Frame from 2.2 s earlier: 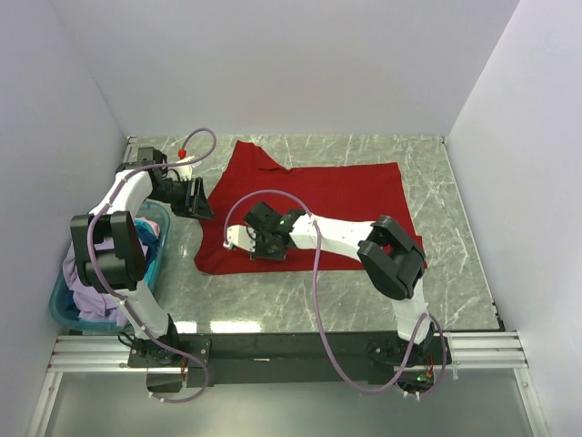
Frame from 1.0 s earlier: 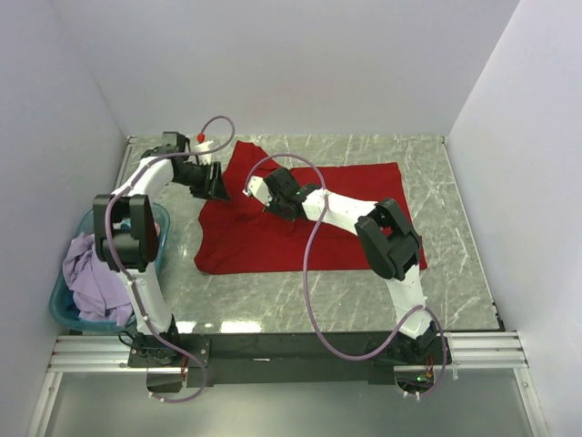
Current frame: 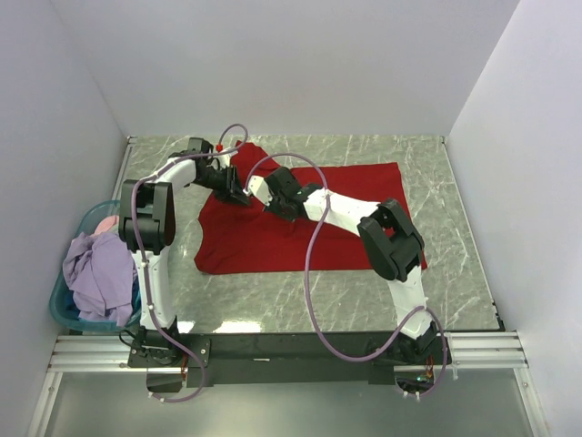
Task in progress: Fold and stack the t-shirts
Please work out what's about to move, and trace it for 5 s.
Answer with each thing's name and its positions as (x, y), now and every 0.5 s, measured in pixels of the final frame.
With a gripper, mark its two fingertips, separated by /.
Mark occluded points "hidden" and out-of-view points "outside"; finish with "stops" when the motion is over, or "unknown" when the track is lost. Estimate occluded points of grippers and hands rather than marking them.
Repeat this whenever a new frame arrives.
robot's left gripper: (247, 204)/(250, 203) (241, 204)/(248, 202) (244, 209)/(251, 206) (244, 215)/(245, 215) (235, 215)/(240, 214) (233, 214)/(242, 213) (242, 209)/(251, 208) (249, 216)/(250, 216) (241, 224)/(241, 224) (230, 239)/(230, 239) (216, 233)/(224, 234)
robot's right gripper: (287, 211)/(287, 211) (287, 212)/(287, 212) (282, 220)/(282, 220) (279, 238)/(279, 238) (278, 251)/(278, 251) (281, 249)/(281, 249) (282, 255)/(282, 255) (282, 254)/(282, 254) (283, 253)/(283, 253) (282, 256)/(283, 252) (309, 233)/(313, 226)

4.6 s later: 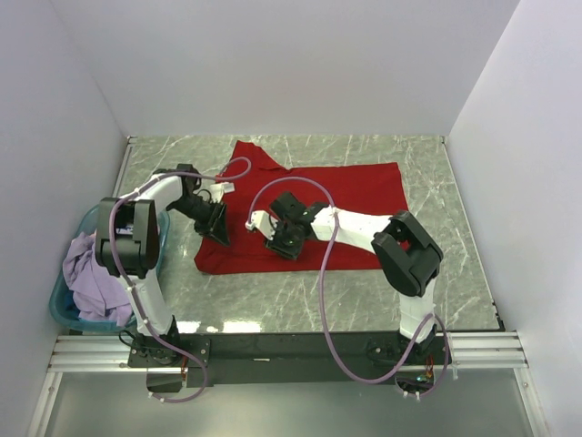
robot's left gripper: (226, 244)/(229, 244) (215, 234)/(223, 235) (209, 246)/(218, 248) (206, 253)/(214, 255) (214, 168)/(227, 171) (226, 162)/(240, 162) (228, 165)/(243, 165) (229, 165)/(244, 164) (229, 164)/(244, 164) (230, 162)/(242, 162) (239, 165)/(246, 165)
robot's right gripper: (283, 259)/(285, 250) (336, 226)/(341, 221) (382, 247)/(387, 243) (386, 257)/(392, 253) (395, 191)/(403, 188) (397, 176)/(404, 175) (397, 172)/(407, 171) (396, 169)/(408, 168) (397, 175)/(404, 174) (400, 175)/(400, 175) (400, 175)/(400, 175)

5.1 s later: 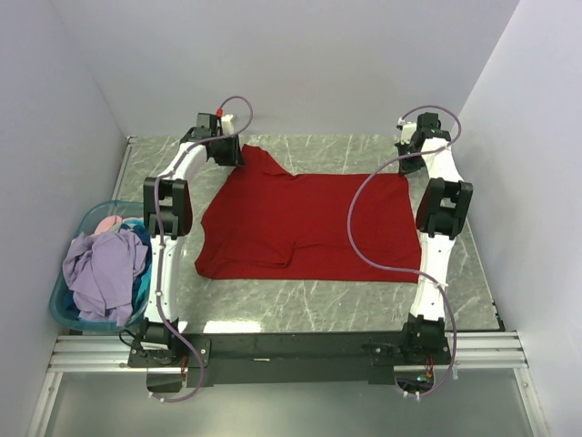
red t-shirt: (306, 222) (306, 222) (306, 220) (308, 221) (309, 226) (309, 234) (309, 236) stops
robot's left gripper: (240, 165)/(245, 165) (237, 162)/(237, 162) (235, 148)/(235, 148) (226, 154)/(226, 154) (221, 176)/(221, 176) (217, 192)/(217, 192) (214, 205)/(214, 205) (212, 209)/(212, 209) (211, 223)/(211, 223) (211, 228)/(211, 228) (211, 232)/(211, 232)
robot's right gripper: (400, 175)/(400, 175) (399, 174)/(399, 174) (402, 167)/(402, 167) (410, 165)/(410, 165) (411, 182)/(411, 182) (412, 194)/(412, 194) (411, 201)/(411, 201) (410, 210)/(410, 210) (410, 218)/(410, 218) stops

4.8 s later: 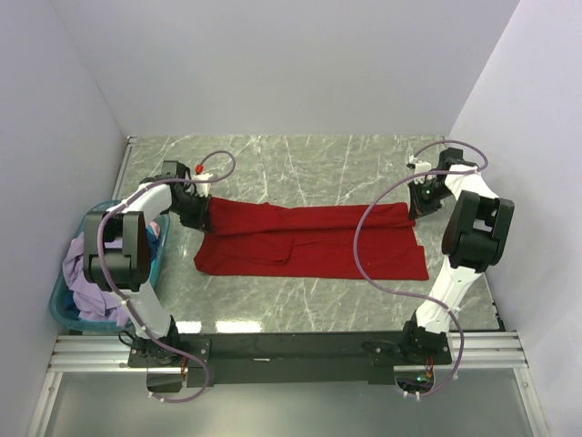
robot's left gripper: (211, 231)/(211, 231) (206, 234)/(213, 235) (212, 207)/(220, 209) (243, 207)/(253, 212) (260, 189)/(270, 194) (264, 196)/(274, 200) (270, 199)/(278, 202) (269, 200)/(279, 205) (273, 204)/(274, 204) (271, 207)/(271, 207) (264, 234)/(264, 234)
robot's right gripper: (410, 218)/(410, 218) (411, 223)/(415, 222) (410, 206)/(412, 205) (397, 217)/(400, 216) (397, 226)/(400, 225) (397, 230)/(400, 229) (398, 232)/(401, 232) (399, 235)/(401, 234) (400, 234)/(403, 233) (403, 236)/(407, 234) (411, 242)/(411, 242)

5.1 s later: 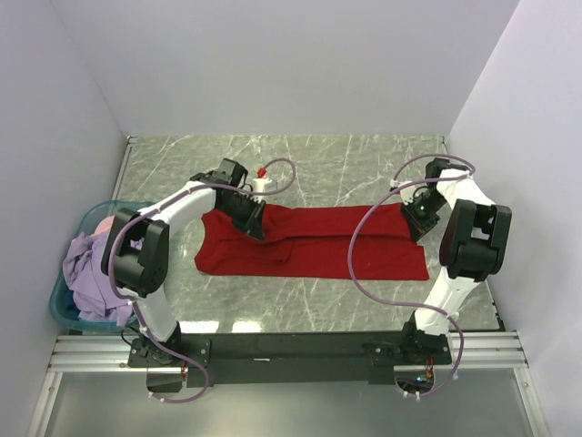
red t-shirt: (309, 241) (309, 241) (309, 241) (303, 237) (295, 232) (297, 236) (299, 241) (298, 233) (294, 228) (289, 241) (289, 239)
robot's left gripper: (264, 240)/(264, 240) (262, 249)/(268, 252) (232, 223)/(239, 224) (224, 230)/(231, 230) (220, 177)/(230, 178) (233, 205)/(243, 204) (233, 213)/(243, 212) (250, 172)/(259, 172) (229, 154)/(245, 154) (236, 186)/(249, 185) (263, 205)/(270, 204)
robot's right gripper: (413, 241)/(413, 241) (410, 235)/(411, 234) (399, 234)/(401, 233) (404, 245)/(406, 244) (391, 237)/(392, 236) (377, 250)/(377, 250) (370, 294)/(370, 293) (355, 281)/(356, 279) (347, 281)/(347, 281) (313, 319)/(314, 317) (309, 234)/(309, 234)

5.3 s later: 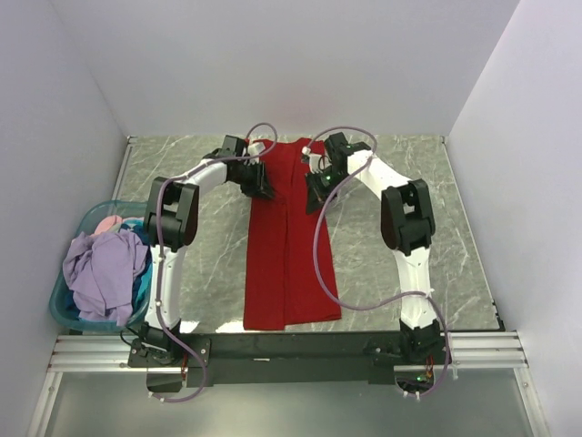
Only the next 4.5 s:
robot's left gripper: (269, 198)/(273, 197) (262, 195)/(274, 193) (266, 202)/(276, 220) (316, 295)/(313, 309) (338, 302)/(333, 319) (335, 309)/(334, 314) (334, 312)/(334, 312) (333, 313)/(333, 313) (331, 314)/(331, 314) (327, 323)/(327, 323)
robot's right gripper: (306, 213)/(306, 213) (310, 189)/(312, 189) (330, 160)/(338, 161) (325, 169)/(331, 171) (325, 171)/(330, 173) (324, 171)/(333, 175) (324, 169)/(332, 174) (321, 169)/(326, 173) stops

